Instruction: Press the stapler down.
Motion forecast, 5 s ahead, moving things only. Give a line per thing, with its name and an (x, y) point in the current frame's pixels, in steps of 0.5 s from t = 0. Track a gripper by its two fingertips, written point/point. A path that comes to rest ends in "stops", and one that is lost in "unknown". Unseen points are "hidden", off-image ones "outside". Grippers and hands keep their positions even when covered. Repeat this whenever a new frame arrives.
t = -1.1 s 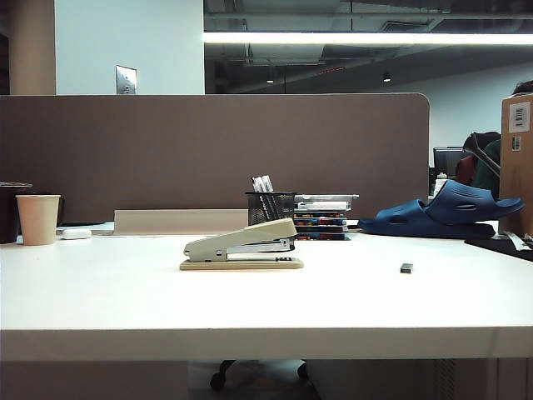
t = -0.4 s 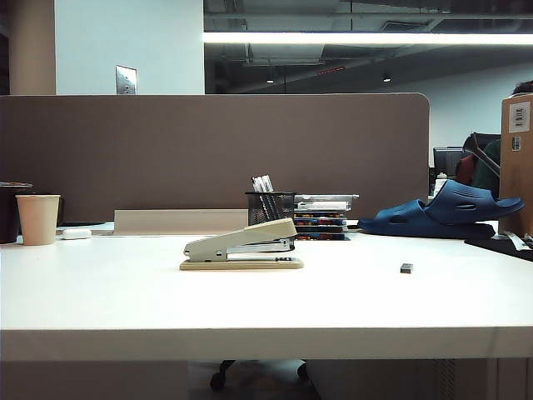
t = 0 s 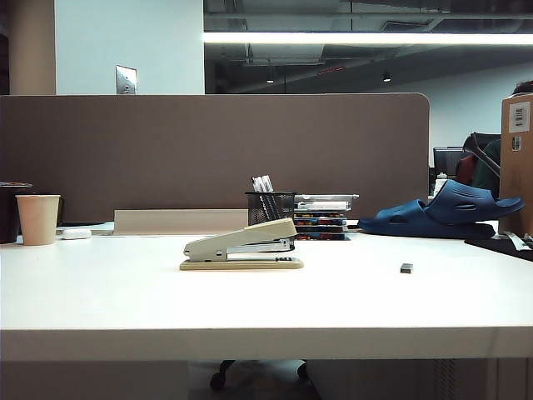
robot's right gripper: outside outside outside outside (392, 23)/(392, 23) (297, 112)/(297, 112) (276, 172)/(276, 172) (277, 214)/(277, 214) (280, 214)/(280, 214) (280, 225)/(280, 225) (280, 235)/(280, 235)

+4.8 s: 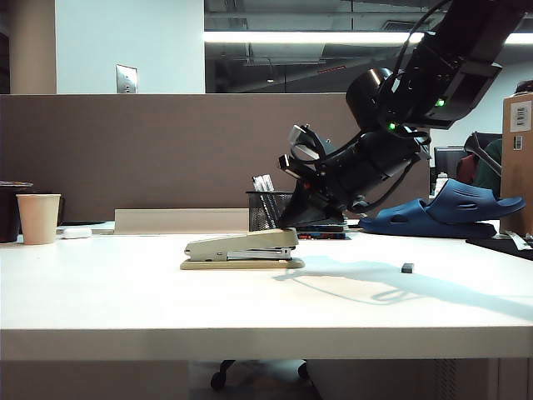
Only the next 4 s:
robot's right gripper: (280, 231)/(280, 231) (280, 235)/(280, 235) (283, 187)/(283, 187) (378, 21)/(378, 21) outside outside outside outside outside

